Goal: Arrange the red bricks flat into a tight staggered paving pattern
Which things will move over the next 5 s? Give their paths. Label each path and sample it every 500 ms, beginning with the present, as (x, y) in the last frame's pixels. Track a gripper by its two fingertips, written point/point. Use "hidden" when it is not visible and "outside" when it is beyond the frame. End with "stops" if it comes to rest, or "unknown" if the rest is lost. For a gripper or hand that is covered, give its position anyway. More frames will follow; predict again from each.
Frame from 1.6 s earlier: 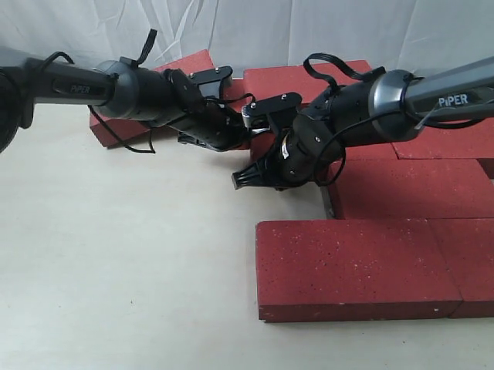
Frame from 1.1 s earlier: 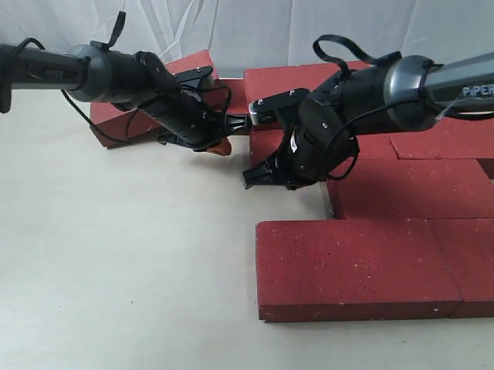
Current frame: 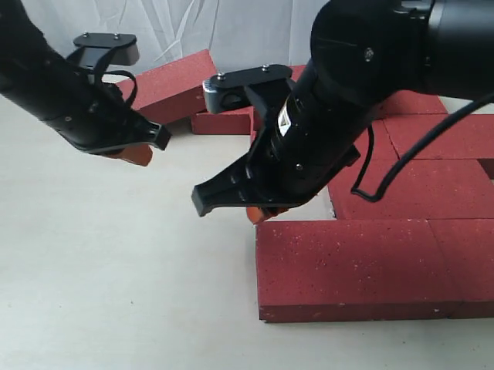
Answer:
red brick: (317, 94) (317, 94) (317, 94) (317, 94) (317, 94) (315, 93) (308, 96) (300, 101) (282, 111) (223, 142) (165, 173)
robot's left gripper: (146, 158)/(146, 158) (117, 124)/(117, 124) (187, 110)/(187, 110) (226, 83)/(226, 83) (241, 84)/(241, 84) (242, 85)/(242, 84) (243, 91)/(244, 91) (235, 93)/(236, 93) (191, 112)/(192, 112) (104, 135)/(105, 135) (78, 162)/(78, 162)
robot's right gripper: (254, 215)/(254, 215) (273, 174)/(273, 174) (372, 104)/(372, 104) (429, 82)/(429, 82) (415, 98)/(415, 98) (391, 96)/(391, 96) (390, 91)/(390, 91) (404, 94)/(404, 94) (372, 94)/(372, 94) (284, 121)/(284, 121) (245, 173)/(245, 173)

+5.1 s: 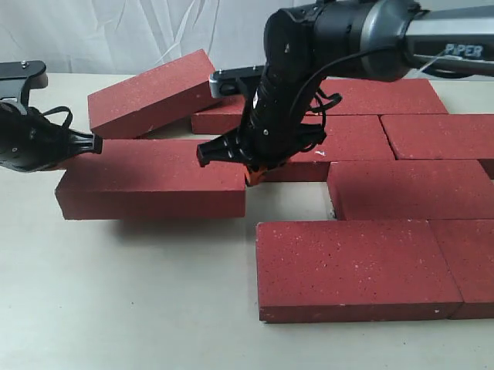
red brick: (153, 179) (151, 193) (150, 202) (149, 202) (148, 201) (147, 201) (150, 200) (157, 200) (165, 200) stops
robot's left gripper: (77, 164)/(78, 164) (78, 188)/(78, 188) (65, 193)/(65, 193) (66, 196)/(66, 196) (66, 188)/(67, 188) (66, 186)/(66, 186) (75, 196)/(75, 196) (89, 198)/(89, 198) (63, 199)/(63, 199) (65, 196)/(65, 196) (65, 194)/(66, 194)
robot's right gripper: (243, 183)/(243, 183) (239, 208)/(239, 208) (246, 193)/(246, 193) (239, 200)/(239, 200) (234, 223)/(234, 223) (263, 200)/(263, 200) (292, 168)/(292, 168) (287, 170)/(287, 170) (272, 185)/(272, 185) (254, 203)/(254, 203) (258, 206)/(258, 206)

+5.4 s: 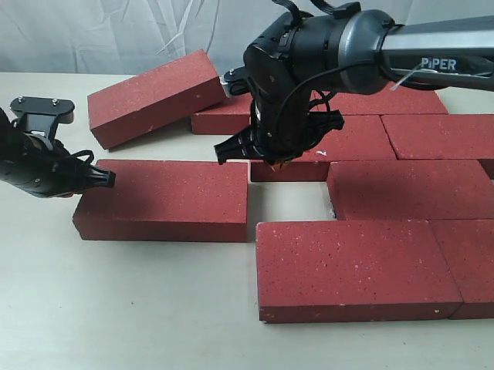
red brick: (164, 200) (165, 200) (166, 200) (168, 200) (161, 201) (165, 202) (171, 202) (184, 203) (197, 203) (202, 203) (231, 202)
robot's left gripper: (83, 188)/(83, 188) (86, 189)/(86, 189) (91, 190)/(91, 190) (84, 188)/(84, 188) (86, 201)/(86, 201) (88, 206)/(88, 206) (89, 206)/(89, 206) (109, 208)/(109, 208) (115, 209)/(115, 209) (120, 203)/(120, 203) (156, 201)/(156, 201)
robot's right gripper: (276, 168)/(276, 168) (276, 168)/(276, 168) (275, 168)/(275, 168) (258, 195)/(258, 195) (251, 206)/(251, 206) (259, 202)/(259, 202) (254, 208)/(254, 208) (266, 207)/(266, 207) (296, 183)/(296, 183) (313, 152)/(313, 152) (327, 137)/(327, 137)

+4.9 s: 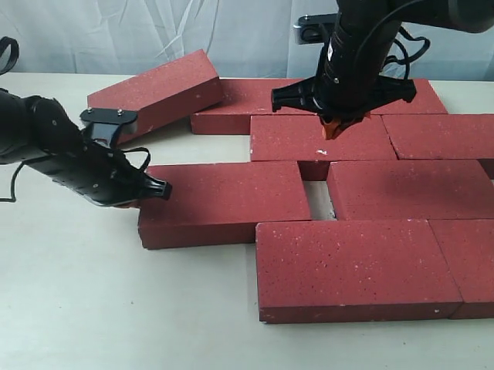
red brick: (225, 203) (258, 197) stops
robot's left gripper: (143, 204)/(143, 204) (181, 197)/(181, 197) (159, 212)/(160, 212) (150, 193)/(150, 193) (168, 205)/(168, 205) (176, 209)/(176, 209) (144, 200)/(144, 200) (144, 175)/(144, 175) (142, 169)/(143, 169) (135, 133)/(135, 133) (72, 95)/(72, 95)
robot's right gripper: (328, 137)/(328, 137) (316, 137)/(316, 137) (313, 134)/(313, 134) (282, 160)/(282, 160) (283, 161)/(283, 161) (285, 161)/(285, 161) (282, 154)/(282, 154) (275, 144)/(275, 144) (270, 139)/(270, 139) (255, 113)/(255, 113) (240, 83)/(240, 83)

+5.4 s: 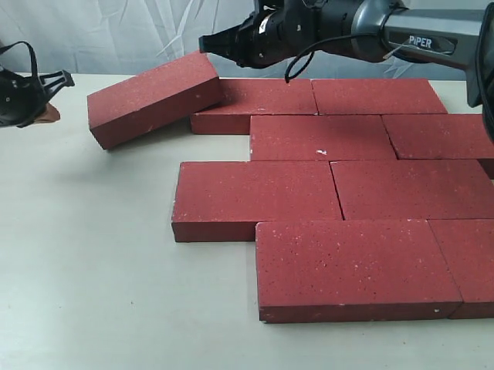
red brick: (155, 99) (155, 99) (155, 99) (156, 98) (157, 99) (158, 100) (160, 102) (157, 97) (143, 95) (99, 119) (105, 144)
robot's left gripper: (58, 115)/(58, 115) (61, 130)/(61, 130) (70, 128)/(70, 128) (81, 135)/(81, 135) (111, 134)/(111, 134) (101, 132)/(102, 132) (97, 138)/(97, 138) (102, 134)/(102, 134) (81, 117)/(81, 116) (29, 132)/(29, 132) (35, 150)/(35, 150)
robot's right gripper: (236, 57)/(236, 57) (283, 50)/(283, 50) (270, 45)/(270, 45) (249, 68)/(249, 68) (231, 83)/(231, 83) (232, 72)/(232, 72) (242, 76)/(242, 76) (225, 87)/(225, 87) (211, 68)/(211, 68) (171, 120)/(171, 120) (195, 151)/(195, 151)

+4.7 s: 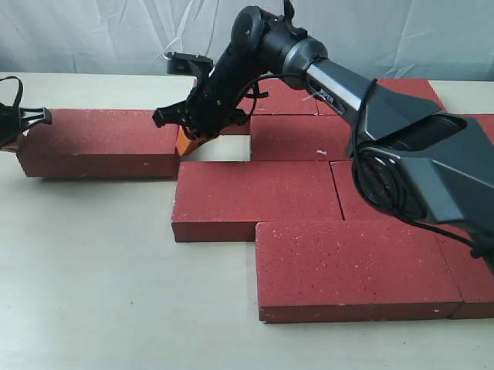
red brick: (101, 143) (108, 145) (111, 146) (111, 146) (111, 146) (111, 146) (111, 146) (111, 146) (123, 160) stops
robot's left gripper: (31, 146)/(31, 146) (30, 151)/(30, 151) (20, 110)/(20, 110) (31, 85)/(32, 85) (55, 86)/(55, 86) (88, 103)/(89, 103) (107, 107)/(107, 107) (143, 132)/(143, 132) (159, 139)/(160, 139) (142, 125)/(143, 125) (149, 115)/(149, 115)
robot's right gripper: (175, 152)/(175, 152) (205, 140)/(205, 140) (226, 105)/(226, 105) (374, 145)/(374, 145) (428, 155)/(428, 155) (431, 143)/(431, 143) (420, 134)/(420, 134) (418, 139)/(418, 139) stops

